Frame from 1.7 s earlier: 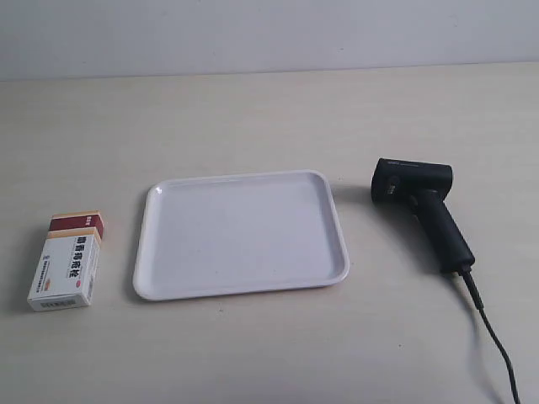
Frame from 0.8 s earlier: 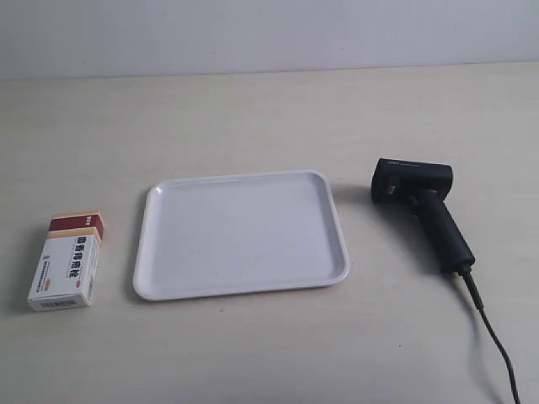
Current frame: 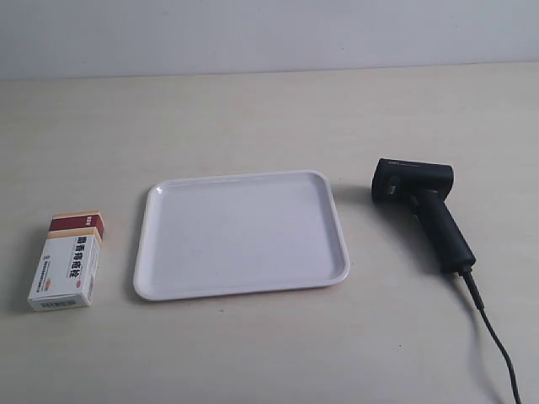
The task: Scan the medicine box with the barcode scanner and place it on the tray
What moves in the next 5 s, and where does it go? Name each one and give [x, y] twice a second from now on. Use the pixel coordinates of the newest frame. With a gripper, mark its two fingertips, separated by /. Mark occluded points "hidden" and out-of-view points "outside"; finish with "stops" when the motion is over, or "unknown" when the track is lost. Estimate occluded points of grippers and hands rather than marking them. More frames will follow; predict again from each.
white and red medicine box: [67, 261] [67, 261] [67, 261] [77, 237] [93, 197] [110, 158] [119, 147] [126, 156] [143, 174] [144, 182] [143, 185]
black barcode scanner: [425, 208] [425, 208] [425, 208] [425, 208] [425, 208] [425, 208] [426, 208] [418, 205] [382, 203] [379, 213] [380, 217]
robot's left gripper: outside outside [20, 227]/[92, 228] [49, 232]/[125, 237] [67, 236]/[112, 241] [95, 140]/[140, 142] [125, 126]/[166, 129] [130, 143]/[169, 146] [146, 154]/[185, 157] [151, 170]/[189, 173] [148, 172]/[186, 175]
robot's right gripper: outside outside outside outside outside [481, 197]/[492, 199] [402, 205]/[460, 204] [403, 208]/[446, 206] [345, 213]/[387, 199] [343, 222]/[384, 205] [352, 218]/[394, 200]

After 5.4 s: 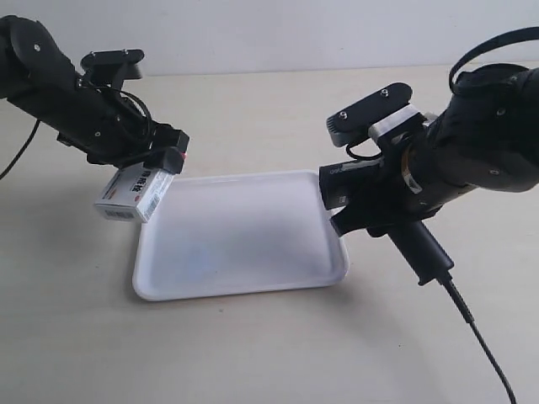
white and red medicine box: [141, 182] [163, 203] [166, 198] [178, 202] [197, 207] [220, 223] [223, 226] stops
black barcode scanner: [388, 213] [371, 215] [363, 220] [391, 207] [418, 199] [408, 220] [412, 218] stops
robot's left gripper: [144, 166]/[183, 169] [164, 185]/[204, 190] [165, 179]/[205, 185] [173, 176]/[212, 184] [203, 186]/[240, 201] [228, 197]/[260, 220] [215, 184]/[267, 222] [96, 115]/[100, 116] outside outside outside
robot's right gripper: [357, 217]/[401, 194] [341, 215]/[387, 192] [335, 222]/[379, 198] [380, 196]/[429, 176] [389, 206]/[435, 197] [384, 225]/[428, 217] [384, 198]/[464, 188] [517, 76]/[519, 76] outside stops

